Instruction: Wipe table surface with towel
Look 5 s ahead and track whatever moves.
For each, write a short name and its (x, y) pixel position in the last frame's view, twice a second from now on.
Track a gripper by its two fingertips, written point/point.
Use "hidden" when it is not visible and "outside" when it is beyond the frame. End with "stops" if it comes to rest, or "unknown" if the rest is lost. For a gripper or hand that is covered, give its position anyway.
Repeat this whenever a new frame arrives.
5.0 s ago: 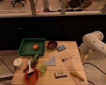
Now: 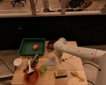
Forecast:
robot's right gripper: (60, 63)/(55, 54) (59, 64)/(53, 55) (59, 64)/(53, 56) (59, 64)/(53, 56) (59, 65)/(53, 56) (59, 65)/(53, 57) stops

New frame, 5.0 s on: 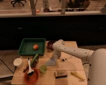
robot's right gripper: (59, 65)/(52, 57) (58, 65)/(53, 58) (57, 63)/(54, 59) (56, 61)/(56, 60) (56, 61)/(56, 60) (57, 60)/(56, 60) (57, 60)/(57, 60) (57, 60)/(57, 60) (58, 60)/(57, 60) stops

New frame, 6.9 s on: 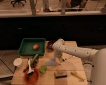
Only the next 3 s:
blue-grey towel: (52, 62) (52, 62) (52, 62) (52, 62) (52, 63) (53, 64) (53, 64)
robot's right gripper: (62, 63)/(53, 57) (61, 64)/(53, 58) (60, 65)/(52, 59) (60, 65)/(51, 59) (58, 64)/(53, 61) (56, 62)/(55, 62) (56, 62)/(55, 62)

